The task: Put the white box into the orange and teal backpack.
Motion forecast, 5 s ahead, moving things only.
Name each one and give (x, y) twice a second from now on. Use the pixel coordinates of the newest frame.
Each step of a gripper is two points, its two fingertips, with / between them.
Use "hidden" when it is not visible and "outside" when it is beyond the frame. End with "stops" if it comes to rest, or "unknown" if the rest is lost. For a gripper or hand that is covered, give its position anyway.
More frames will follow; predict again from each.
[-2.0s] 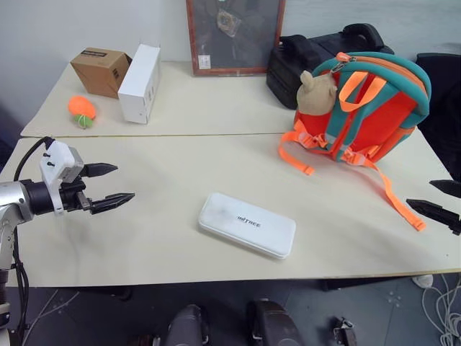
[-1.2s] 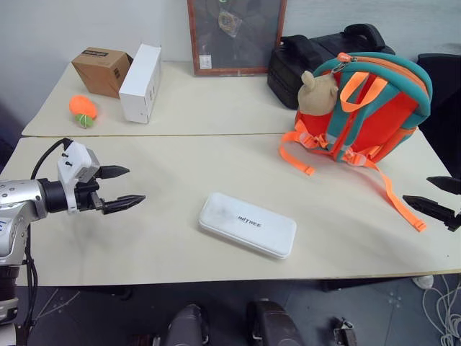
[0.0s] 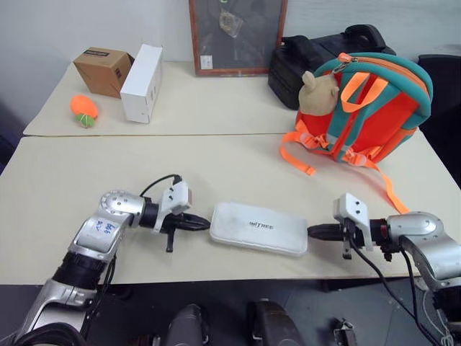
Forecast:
white flat box with logo: (259, 229) (261, 228) (262, 225) (264, 220) (256, 205) (217, 139) (196, 134) (188, 118) (179, 103) (176, 80) (193, 105)
orange and teal backpack: (364, 107) (364, 107) (364, 107) (364, 107) (364, 107) (366, 107) (366, 105) (356, 108) (345, 110) (323, 123) (303, 163)
beige plush zipper charm: (318, 94) (318, 94) (318, 94) (318, 94) (318, 94) (321, 94) (320, 86) (310, 95) (300, 103) (291, 128) (277, 177)
left gripper: (210, 226)/(209, 223) (198, 218)/(195, 213) (214, 216)/(209, 214) (236, 214)/(230, 215) (243, 203)/(239, 208) (202, 147)/(200, 156) (186, 141)/(184, 151) (178, 126)/(177, 136) (170, 111)/(169, 122) (167, 89)/(166, 100) (180, 116)/(178, 125)
right gripper: (307, 232)/(308, 229) (315, 231)/(317, 228) (314, 232)/(316, 229) (313, 232)/(314, 229) (310, 231)/(313, 228) (323, 144)/(346, 136) (341, 142)/(364, 134) (328, 138)/(345, 132) (315, 134)/(326, 130) (313, 143)/(319, 141) (308, 186)/(313, 182)

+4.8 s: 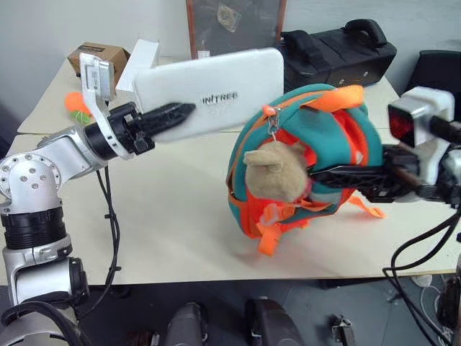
white flat box with logo: (210, 95) (169, 120) (184, 153) (208, 183) (220, 152) (205, 162) (220, 137) (216, 126) (202, 129) (215, 132) hidden
orange and teal backpack: (303, 160) (303, 167) (305, 171) (310, 175) (312, 169) (308, 171) (317, 168) (320, 165) (317, 165) stops
beige plush zipper charm: (276, 172) (279, 185) (286, 199) (295, 213) (267, 174) (274, 192) (274, 171) (270, 165) (269, 171) (270, 169) (264, 167)
left gripper: (196, 106)/(193, 116) (156, 132)/(154, 139) (170, 165)/(169, 160) (192, 194)/(192, 181) (209, 164)/(206, 156) (191, 173)/(191, 162) (204, 148)/(202, 140) (199, 137)/(197, 130) (185, 141)/(184, 134) (198, 142)/(197, 134) (254, 157)/(253, 148)
right gripper: (308, 175)/(314, 171) (307, 203)/(312, 199) (304, 205)/(310, 201) (305, 208)/(310, 204) (303, 215)/(308, 210) (299, 214)/(304, 209) (295, 212)/(300, 208) (293, 209)/(298, 206) (291, 207)/(296, 203) (294, 211)/(299, 207) (290, 213)/(295, 209)

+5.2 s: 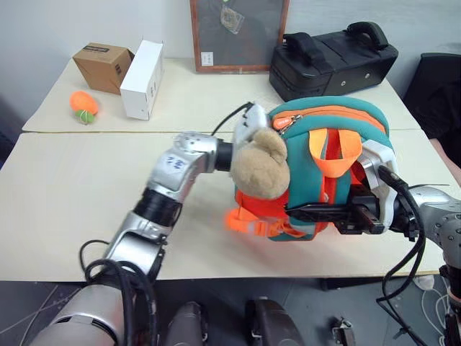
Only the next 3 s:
orange and teal backpack: (313, 167) (295, 165) (296, 162) (296, 161) (293, 166) (295, 171) (302, 170)
beige plush zipper charm: (260, 166) (230, 165) (252, 175) (250, 167) (202, 153) (194, 188) (203, 198)
left gripper: (285, 165)/(283, 156) (248, 168)/(243, 140) (245, 181)/(239, 139) (249, 184)/(244, 155) (198, 163)/(195, 145) (188, 195)/(187, 181) (195, 210)/(187, 190)
right gripper: (285, 212)/(290, 208) (275, 203)/(280, 199) (273, 198)/(278, 194) (275, 194)/(280, 191) (280, 199)/(284, 196) (288, 206)/(293, 202) (312, 210)/(324, 201)

